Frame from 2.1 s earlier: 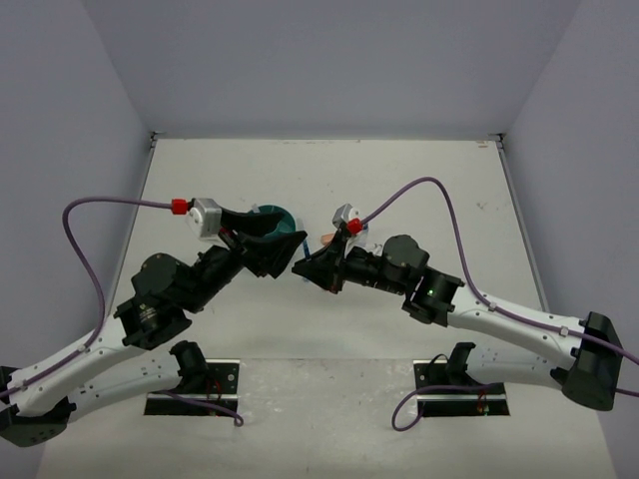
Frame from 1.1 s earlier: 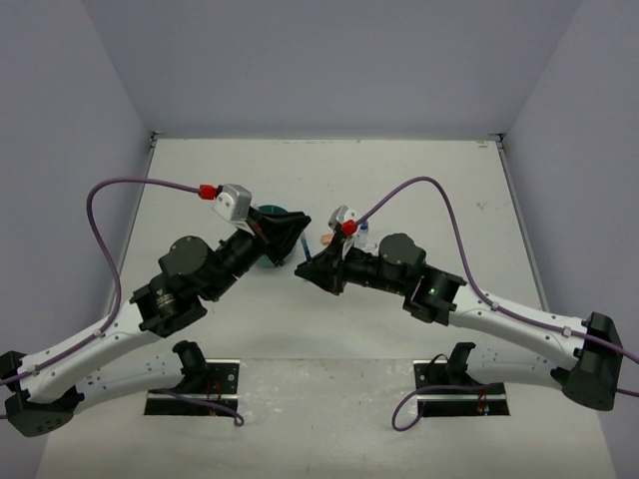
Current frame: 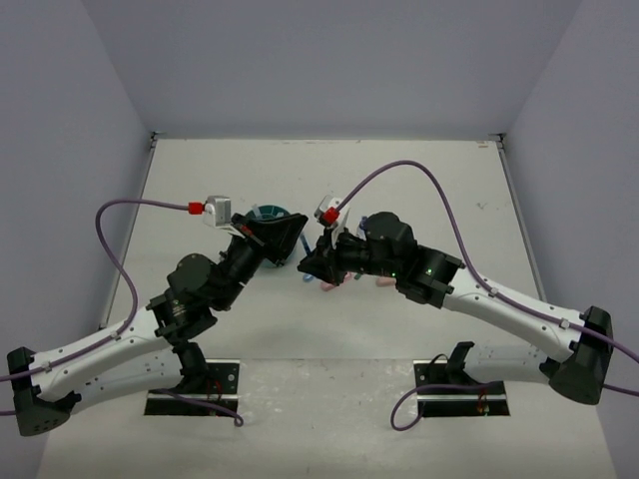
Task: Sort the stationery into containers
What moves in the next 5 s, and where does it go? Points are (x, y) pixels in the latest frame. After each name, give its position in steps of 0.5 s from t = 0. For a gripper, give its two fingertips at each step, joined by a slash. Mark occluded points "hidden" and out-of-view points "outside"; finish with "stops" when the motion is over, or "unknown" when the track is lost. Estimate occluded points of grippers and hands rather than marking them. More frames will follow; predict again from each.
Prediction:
blue pen with clear cap: (306, 245) (313, 249) (318, 249) (320, 248) (316, 240) (321, 246) (330, 241) stops
robot's left gripper: (304, 216)/(307, 217) (300, 218)/(308, 221) (316, 226)/(318, 227) (322, 228)/(324, 229) (326, 221)/(327, 222) (329, 226)/(335, 231) (328, 224)/(342, 240) (323, 209)/(333, 218) (330, 212)/(338, 220) (336, 218)/(340, 222) (338, 223)/(339, 224)
robot's right gripper: (299, 263)/(300, 262) (308, 264)/(309, 262) (308, 263)/(309, 261) (308, 262)/(309, 260) (302, 255)/(303, 253) (302, 259)/(303, 257) (307, 254)/(308, 252) (308, 258)/(308, 256) stops

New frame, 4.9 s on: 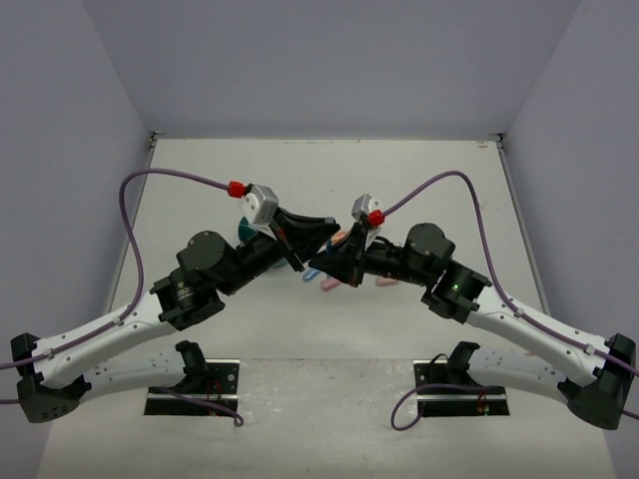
blue pen with clear cap: (329, 246) (330, 246) (333, 256) (326, 247) (300, 221) hidden hidden hidden hidden (262, 224) (262, 220)
robot's left gripper: (338, 223)/(338, 224) (329, 218)/(330, 219) (329, 230)/(330, 231) (332, 234)/(332, 235) (312, 208)/(313, 208) (246, 176)/(247, 176) (257, 200)/(258, 200) (258, 213)/(264, 212) (245, 203)/(276, 197) (237, 198)/(274, 195) (224, 225)/(262, 230)
robot's right gripper: (310, 260)/(311, 257) (311, 246)/(312, 244) (312, 262)/(312, 260) (320, 264)/(321, 255) (322, 275)/(333, 242) (367, 252)/(396, 234) (364, 256)/(393, 238) (358, 257)/(389, 245) (358, 246)/(390, 239) (358, 234)/(382, 230) (360, 224)/(368, 223)

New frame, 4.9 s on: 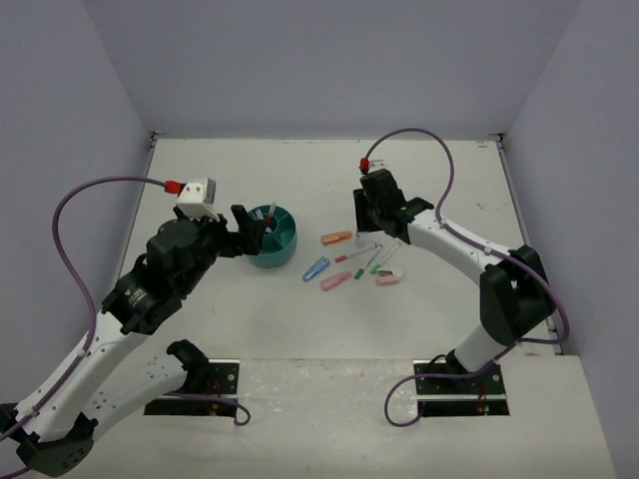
small clear bottle with blue cap: (361, 232) (358, 222) (326, 201) (288, 188) (281, 201) (274, 214) stops
robot's left gripper: (227, 219)/(265, 221) (217, 236)/(254, 243) (197, 250)/(235, 252) (193, 250)/(231, 250) (194, 249)/(232, 249) (195, 249)/(232, 250) (198, 249)/(236, 249) (203, 249)/(240, 250) (204, 249)/(242, 251) stops
robot's right gripper: (360, 222)/(373, 220) (365, 222)/(371, 221) (328, 186)/(333, 184) (287, 182)/(292, 180) (277, 197)/(282, 194) (273, 202)/(288, 194) (333, 198)/(364, 194) (381, 255)/(403, 261) (370, 261)/(402, 262) (378, 274)/(404, 276) (377, 273)/(396, 276)

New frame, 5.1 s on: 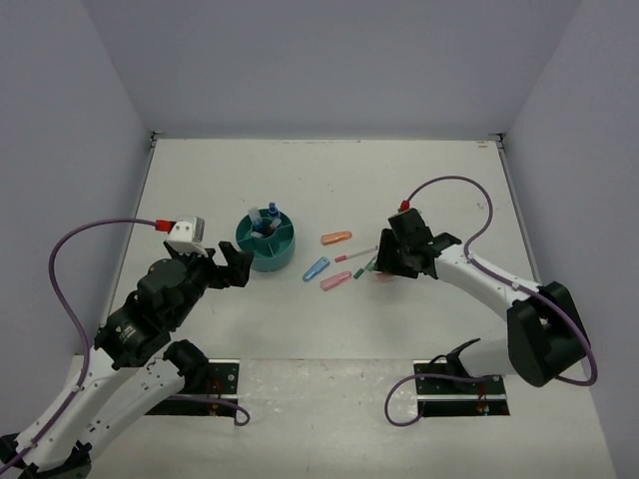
pink and white mini stapler: (385, 272) (353, 255) (332, 247) (324, 244) (318, 247) (319, 247) (256, 235) hidden (225, 201) (235, 212) (239, 219)
robot's left gripper: (216, 249)/(252, 252) (292, 260)/(317, 269) (314, 251)/(337, 263) (314, 246)/(328, 251) (318, 247)/(323, 249) (316, 248)/(321, 252) (249, 240)/(255, 238) (223, 229)/(229, 226) (219, 202)/(225, 201) (231, 215)/(237, 214) (236, 221)/(242, 221)
robot's right gripper: (377, 268)/(395, 272) (349, 249)/(365, 255) (332, 240)/(348, 248) (321, 243)/(336, 250) (313, 239)/(335, 249) (325, 233)/(351, 237) (375, 225)/(402, 231) (373, 229)/(401, 234) stops

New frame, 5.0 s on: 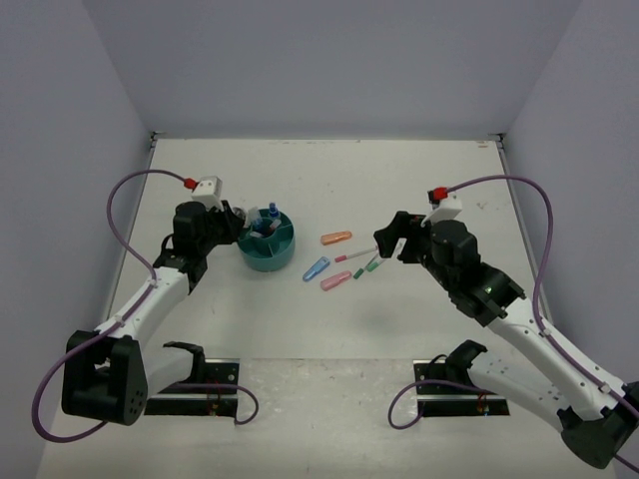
pink and white mini stapler: (239, 219) (244, 227) (248, 231) (248, 231) (248, 231) (248, 231) (248, 231) (248, 231) (248, 231) hidden hidden
light green highlighter pen: (383, 256) (383, 256) (383, 256) (383, 256) (383, 256) (383, 256) (382, 269) (316, 277) (291, 272) (280, 240) (276, 222)
robot's left gripper: (236, 221)/(241, 221) (234, 226)/(245, 225) (202, 227)/(235, 218) (189, 238)/(224, 230) (197, 243)/(232, 237) (199, 243)/(233, 238) (203, 242)/(237, 239) (257, 235)/(276, 237) (285, 248)/(290, 256) (287, 236)/(288, 236) (273, 205)/(275, 206)
robot's right gripper: (377, 233)/(406, 234) (377, 233)/(406, 234) (375, 233)/(404, 238) (390, 251)/(400, 256) (386, 250)/(394, 254) (385, 252)/(387, 254) (389, 263)/(391, 264) (305, 275)/(307, 273) (289, 273)/(290, 271) (287, 278)/(312, 251) (343, 252)/(374, 239)

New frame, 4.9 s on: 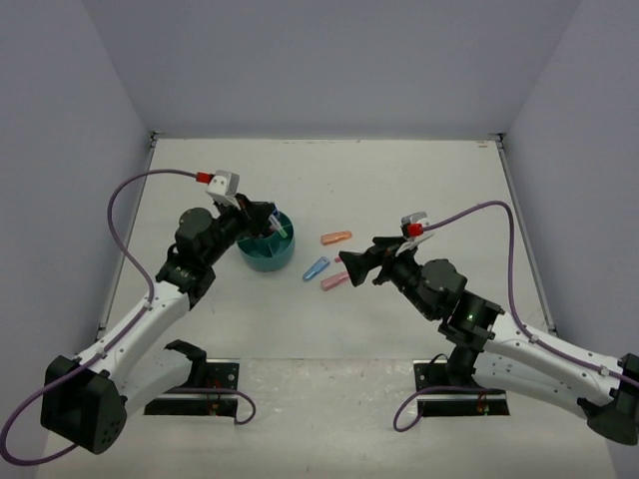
white marker with dark green cap: hidden hidden (369, 262) (369, 262) (369, 262) (372, 265) (361, 266) (344, 264) (329, 252) (318, 232) hidden
robot's left gripper: (271, 204)/(273, 205) (280, 208)/(282, 208) (278, 212)/(283, 214) (287, 217)/(316, 230) (264, 223)/(298, 232) (260, 232)/(294, 241) (276, 236)/(309, 245) (328, 239)/(346, 251) (344, 248)/(345, 248) (309, 207)/(312, 208) (289, 214)/(292, 215)
robot's right gripper: (341, 252)/(372, 239) (342, 256)/(373, 245) (339, 258)/(372, 251) (350, 258)/(372, 264) (359, 262)/(373, 268) (367, 267)/(372, 269) (385, 273)/(386, 274) (340, 268)/(342, 267) (337, 269)/(339, 267) (347, 257)/(374, 245) (350, 259)/(377, 248)

